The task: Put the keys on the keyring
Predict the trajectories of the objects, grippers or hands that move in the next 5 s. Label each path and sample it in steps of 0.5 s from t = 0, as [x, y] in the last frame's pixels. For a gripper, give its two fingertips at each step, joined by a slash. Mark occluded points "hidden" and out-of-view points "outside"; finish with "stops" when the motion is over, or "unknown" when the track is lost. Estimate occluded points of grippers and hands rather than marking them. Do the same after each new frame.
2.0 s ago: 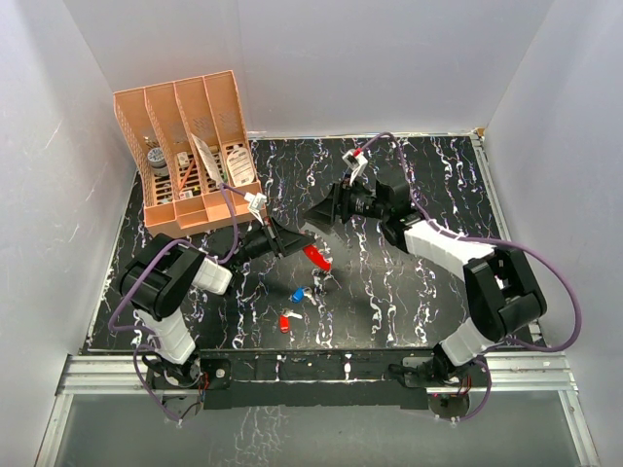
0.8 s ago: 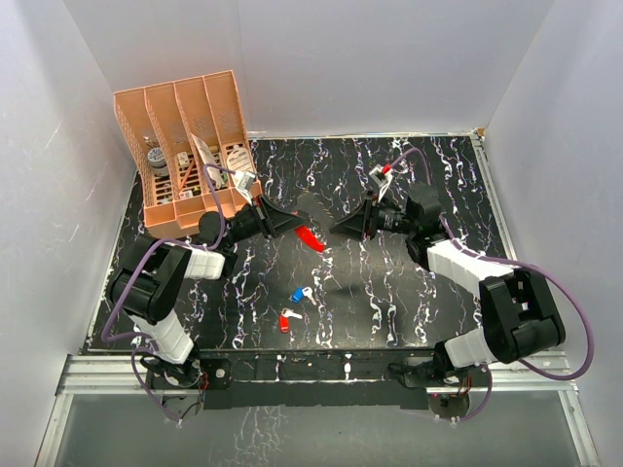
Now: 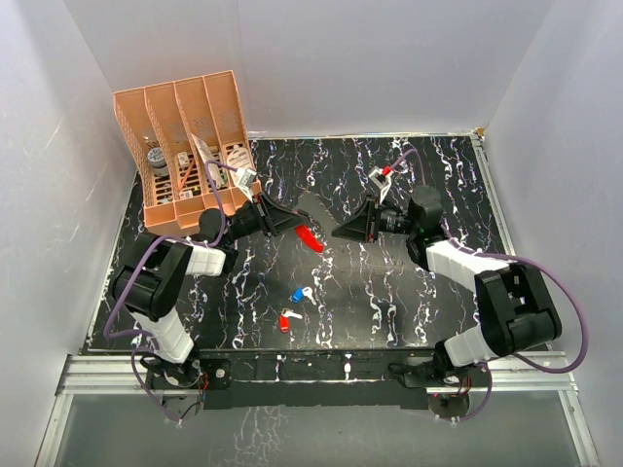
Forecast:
metal keyring plate with red handle: [314, 223] [312, 224] [317, 212] [325, 202] [328, 199] stops
robot's left gripper: [308, 216]/[308, 217] [298, 212]/[299, 213] [281, 210]/[282, 212] [288, 238]/[296, 241] [289, 275]/[299, 277] [288, 278]/[298, 281] [296, 278]/[305, 283] [301, 284]/[307, 289] [301, 284]/[309, 289] [304, 284]/[308, 287] [305, 284]/[306, 284]
robot's right gripper: [331, 232]/[332, 230] [331, 232]/[332, 230] [335, 222]/[336, 221] [340, 213]/[342, 212] [342, 210]/[344, 209] stops

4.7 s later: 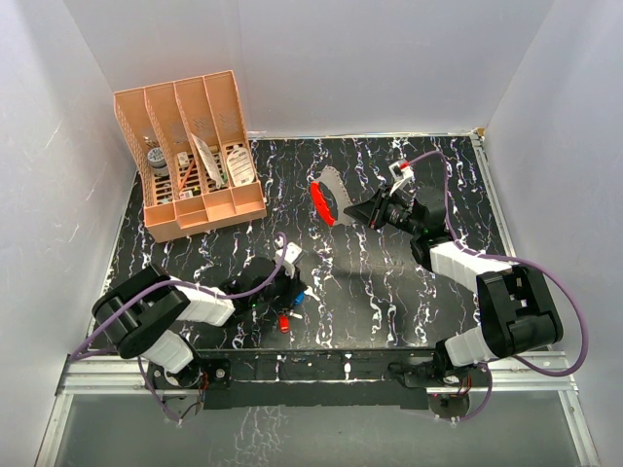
metal keyring plate with red handle: [332, 197] [331, 198] [327, 203] [318, 214] [312, 219] [309, 216] stops
key with blue tag: [305, 296] [308, 282] [311, 270] [311, 261] [311, 255] [311, 254] hidden hidden hidden hidden hidden
robot's left gripper: [305, 285]/[307, 286] [308, 270]/[309, 271] [314, 261]/[315, 262] [317, 255]/[318, 257] [317, 250]/[318, 251] [320, 247]/[321, 249] stops
robot's right gripper: [345, 209]/[347, 208] [345, 211]/[347, 210] [345, 213]/[346, 212] [332, 224]/[334, 224] [327, 232]/[329, 232] [322, 229]/[324, 228] [318, 224]/[321, 224] stops

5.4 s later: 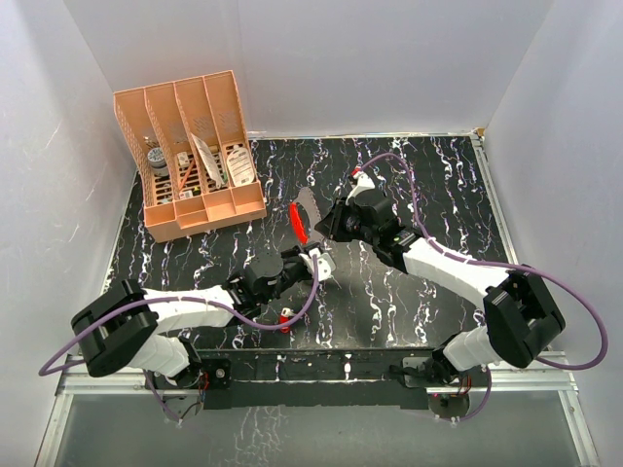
metal keyring plate with red handle: [306, 215] [306, 215] [307, 215] [308, 214] [309, 213] [311, 211] [316, 208] stops
robot's left gripper: [319, 244]/[320, 245] [320, 243]/[320, 244] [320, 243]/[321, 244] [322, 245]/[323, 246] [323, 245]/[323, 246] [313, 245]/[314, 246] [305, 271]/[306, 273] [304, 279]/[305, 280] [301, 279]/[304, 282] [294, 277]/[301, 284] [295, 277]/[302, 284]
robot's right gripper: [316, 227]/[319, 227] [316, 227]/[319, 227] [317, 226]/[320, 226] [317, 225]/[320, 225] [318, 224]/[321, 225] [321, 222]/[324, 222] [325, 220]/[328, 220] stops

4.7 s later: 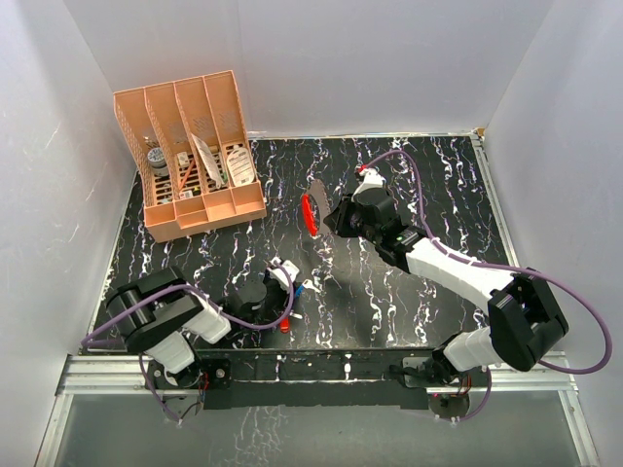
metal keyring plate with red handle: [316, 207] [317, 207] [317, 207] [315, 210] [312, 213] [309, 215] [309, 217] [308, 218] [308, 218] [307, 213] [305, 208]
key with blue tag: [305, 288] [305, 288] [305, 288] hidden hidden [305, 258] hidden hidden hidden hidden hidden
robot's left gripper: [294, 275]/[302, 282] [296, 278]/[303, 285] [299, 278]/[304, 283] [302, 277]/[302, 278] [307, 250]/[308, 251] [305, 246]/[306, 247] [310, 239]/[311, 240] [315, 243]/[316, 245] [312, 237]/[313, 238] [304, 235]/[305, 236] [302, 234]/[303, 235]
robot's right gripper: [326, 219]/[329, 219] [326, 219]/[330, 219] [327, 218]/[330, 219] [326, 220]/[329, 220] [323, 225]/[326, 225] [320, 226]/[323, 226] [319, 227]/[322, 227] [318, 228]/[321, 229] [318, 227]/[321, 228] [317, 223]/[320, 224] [315, 218]/[317, 219]

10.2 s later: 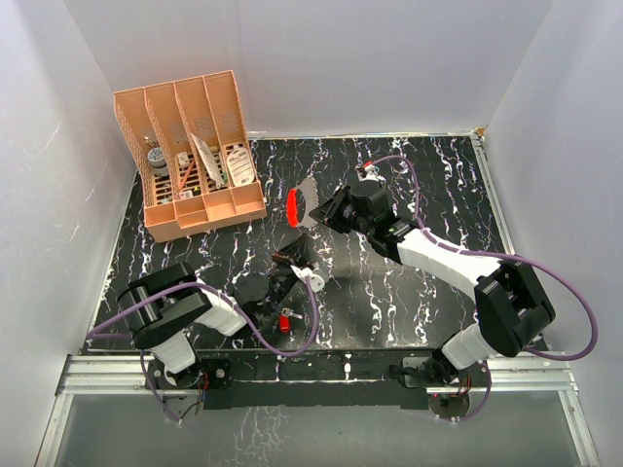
metal keyring plate with red handle: [303, 202] [303, 202] [303, 201] [304, 199] [305, 195] [304, 189] [307, 186] [306, 186] [305, 187] [302, 186] [297, 184]
robot's left gripper: [308, 235]/[309, 236] [307, 235]/[308, 235] [303, 234]/[306, 237] [283, 225]/[302, 237] [265, 208]/[293, 216] [263, 208]/[296, 219] [252, 206]/[280, 210] [262, 205]/[281, 203] [289, 197]/[300, 195] [296, 195]/[300, 193] [293, 193]/[294, 192]
robot's right gripper: [312, 213]/[314, 215] [311, 213]/[314, 215] [312, 212]/[314, 214] [313, 211]/[315, 213] [314, 204]/[316, 206] [313, 201]/[315, 203] [316, 196]/[318, 198] [316, 199]/[318, 201] [315, 199]/[317, 201] [313, 199]/[315, 201] [310, 197]/[312, 198]

